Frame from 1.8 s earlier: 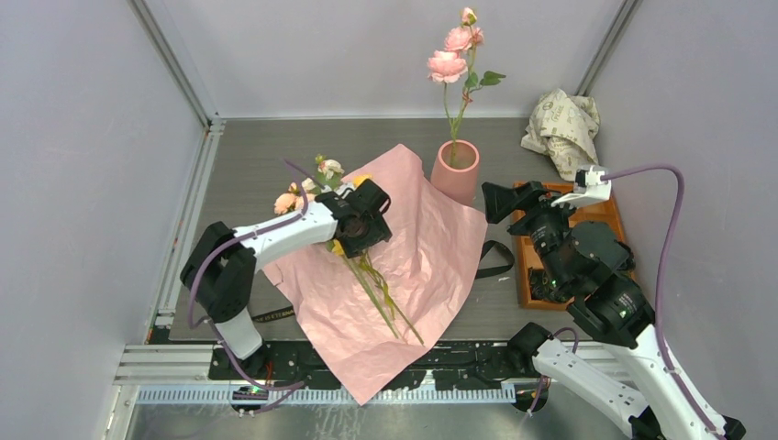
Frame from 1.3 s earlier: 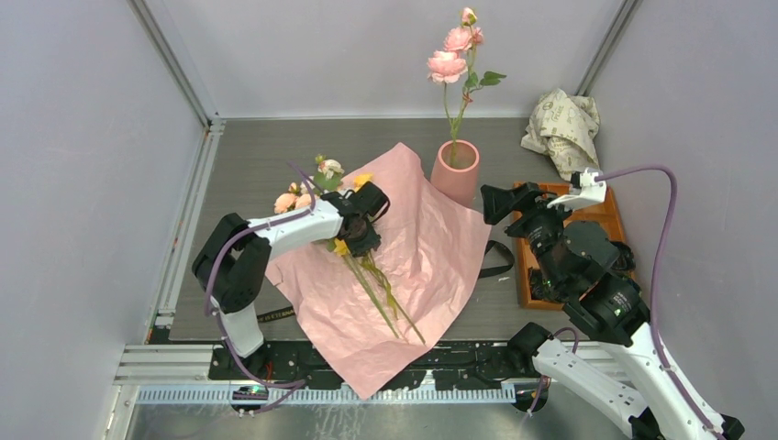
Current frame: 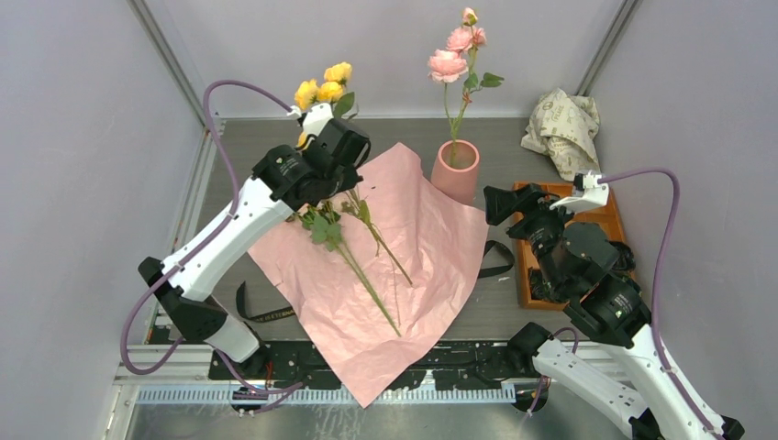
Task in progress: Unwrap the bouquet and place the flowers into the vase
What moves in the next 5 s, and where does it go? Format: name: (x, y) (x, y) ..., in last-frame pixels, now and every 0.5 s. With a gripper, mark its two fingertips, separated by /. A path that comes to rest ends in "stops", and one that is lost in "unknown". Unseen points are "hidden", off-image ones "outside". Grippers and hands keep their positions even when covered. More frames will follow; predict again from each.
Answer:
yellow rose spray: (342, 156) (356, 149) (361, 151) (360, 159) (363, 166) (371, 164) (357, 120) (394, 68) (443, 49) (459, 49) (471, 52)
single cream rose on a thin stem: (356, 209) (359, 206) (361, 208) (362, 216) (368, 221) (379, 250) (381, 280) stops
robot's left gripper: (346, 175)/(346, 175) (350, 168)/(350, 168) (352, 173)/(352, 173) (348, 186)/(348, 186) (366, 193)/(366, 193) (371, 192)/(371, 192) (361, 172)/(361, 172) (394, 87)/(394, 87) (452, 31)/(453, 31) (459, 42)/(459, 42) (463, 88)/(463, 88)
robot's right gripper: (485, 187)/(515, 194) (464, 193)/(493, 197) (420, 214)/(438, 213) (384, 231)/(396, 233) (371, 224)/(380, 228) (357, 245)/(365, 248) (380, 248)/(390, 249) (454, 215)/(469, 216) (485, 211)/(502, 215) (488, 214)/(506, 218) (486, 217)/(504, 221)

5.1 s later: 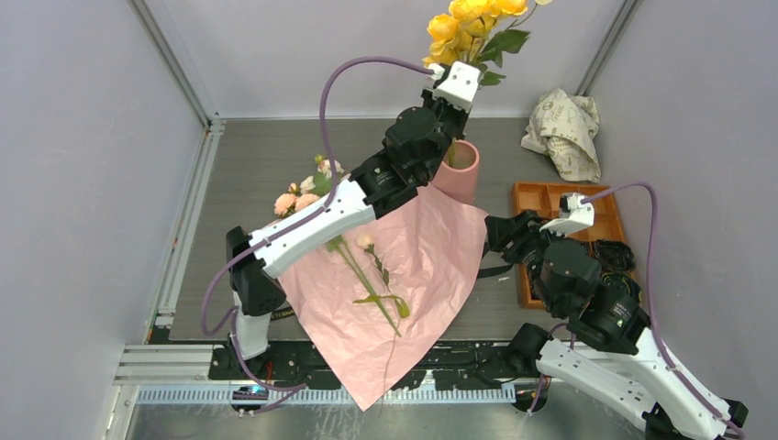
yellow rose spray: (472, 55) (476, 98) (472, 113) stops
single cream rose on a thin stem: (382, 278) (382, 278) (382, 278) (382, 278) (382, 278) (382, 278) (381, 273) (380, 241) (378, 209) (411, 131) hidden
robot's left gripper: (460, 88)/(465, 89) (450, 93)/(477, 104) (368, 92)/(398, 98) (263, 154)/(286, 150) (240, 194)/(262, 189) (246, 199)/(267, 194) (246, 201)/(267, 196) (245, 202)/(266, 197) (241, 204)/(261, 198) (243, 205)/(264, 199) (247, 204)/(268, 199)
robot's right gripper: (486, 217)/(504, 221) (483, 218)/(504, 223) (473, 214)/(495, 218) (381, 196)/(402, 192) (357, 262)/(369, 258) (373, 281)/(384, 277) (380, 275)/(391, 271) (387, 275)/(390, 273) (376, 242)/(376, 242) (427, 119)/(427, 119) (479, 69)/(479, 69)

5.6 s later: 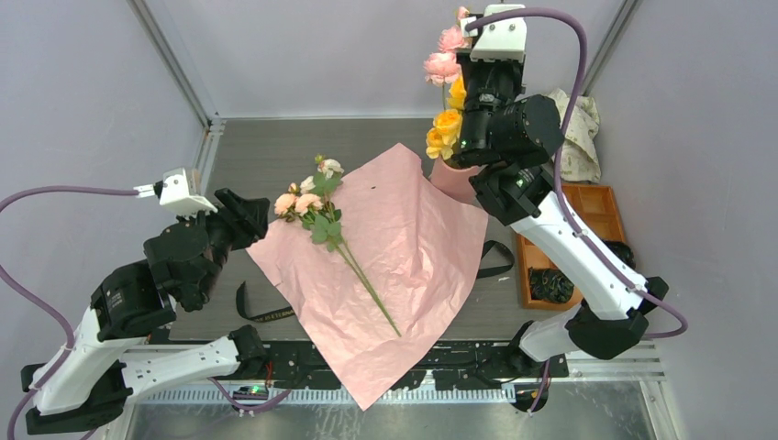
single cream rose on a thin stem: hidden (498, 30) (473, 50) (501, 67) (492, 83) (469, 100) (460, 117) (454, 123) (445, 130) (457, 135) (469, 140)
robot's left gripper: (247, 204)/(268, 199) (248, 204)/(269, 199) (248, 204)/(268, 200) (248, 204)/(269, 199) (250, 204)/(271, 199) (249, 205)/(269, 200) (250, 206)/(270, 201) (250, 206)/(271, 202) (251, 207)/(272, 202) (253, 207)/(275, 202) (278, 205)/(306, 201)
robot's right gripper: (502, 26)/(502, 26) (501, 10)/(501, 10) (481, 32)/(481, 32) (505, 66)/(505, 66) (492, 88)/(492, 88) (471, 98)/(471, 98) (459, 121)/(459, 121) (455, 126)/(460, 126) (451, 138)/(483, 139) (455, 149)/(488, 151) (470, 141)/(514, 149)

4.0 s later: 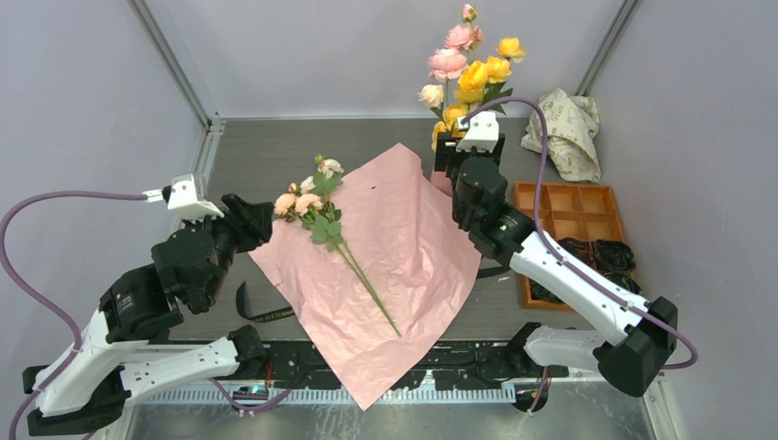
single cream rose on a thin stem: (444, 130) (456, 135) (468, 140) (475, 162) (475, 208) stops
white rose spray: (346, 237) (346, 237) (346, 237) (346, 237) (346, 237) (346, 237) (346, 237) (346, 236) (346, 229) (338, 208) (326, 178)
robot's left gripper: (251, 207)/(272, 202) (253, 207)/(274, 202) (274, 205)/(302, 201) (308, 206)/(338, 203) (336, 208)/(358, 201) (328, 216)/(347, 208) (329, 214)/(342, 207) (327, 215)/(338, 209) (329, 214)/(331, 213) (329, 208)/(329, 208) (315, 162)/(315, 162)
robot's right gripper: (449, 138)/(481, 139) (456, 147)/(488, 150) (467, 144)/(511, 150) (490, 149)/(534, 159) (548, 153)/(583, 154) (500, 163)/(537, 158) (457, 181)/(492, 175) (450, 187)/(485, 180) (448, 187)/(483, 181) (441, 189)/(475, 183) (425, 195)/(455, 188)

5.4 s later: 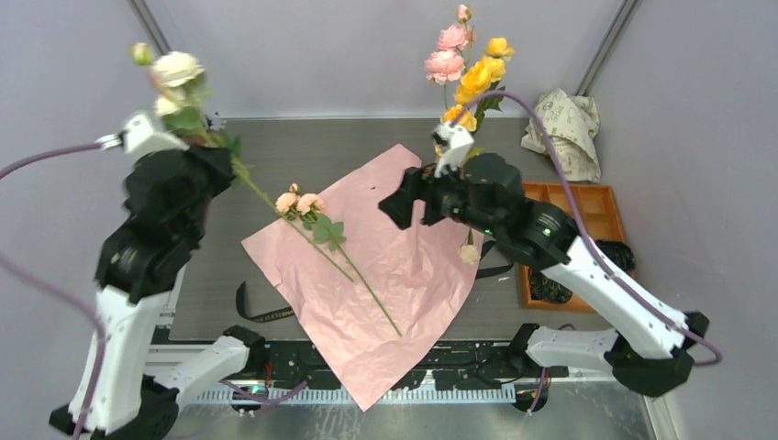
white rose spray: (219, 148) (128, 202) (114, 211) (129, 207) (132, 206) (138, 204) (173, 199) (211, 193) (223, 191) (226, 189) (256, 168)
peach rose spray: (331, 246) (331, 246) (331, 246) (334, 241) (333, 242) (329, 191) (396, 130) (471, 68) (507, 56) (497, 69) (489, 78)
robot's left gripper: (224, 151)/(225, 150) (123, 211)/(123, 211) (130, 215)/(131, 215) (148, 213)/(148, 213) (152, 212)/(152, 212) (156, 212)/(156, 211) (179, 206)/(179, 206) (218, 192)/(218, 191) (230, 187)/(230, 187) (234, 186)/(235, 186) (256, 168)/(256, 168)
robot's right gripper: (379, 205)/(409, 192) (321, 239)/(348, 223) (317, 242)/(336, 229) (327, 237)/(341, 227) (332, 234)/(332, 234) (329, 202)/(329, 202) (406, 98)/(407, 98) (481, 53)/(482, 53) (510, 24)/(510, 24) (501, 44)/(502, 44) (490, 85)/(490, 85)

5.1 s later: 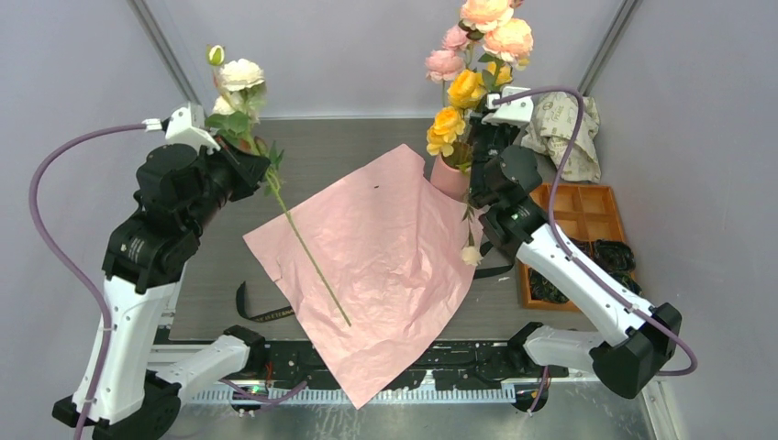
single cream rose on a thin stem: (469, 213) (452, 213) (442, 213) (441, 213) (442, 213) (443, 214) (461, 214) (485, 209) stops
white rose spray: (261, 164) (303, 120) (362, 91) (397, 66) (431, 53) (446, 47) (462, 51) (463, 51) (459, 53) (463, 75) (468, 98)
peach rose spray: (487, 79) (490, 97) (489, 118) (490, 129) stops
robot's left gripper: (264, 160)/(264, 160) (303, 114)/(303, 114) (371, 85)/(371, 85) (400, 55)/(401, 55) (429, 24)/(429, 24) (455, 17)/(455, 17) (468, 12)/(468, 13) (468, 11)/(469, 11) (465, 14)/(466, 14) (471, 69)/(471, 69) (456, 105)/(463, 108)
robot's right gripper: (490, 96)/(490, 96) (482, 131)/(490, 132) (470, 148)/(508, 154) (512, 143)/(550, 153) (519, 154)/(555, 162) (522, 159)/(559, 166) (521, 159)/(558, 166) (521, 159)/(557, 166) (520, 159)/(556, 166) (517, 160)/(553, 167) (513, 162)/(549, 168)

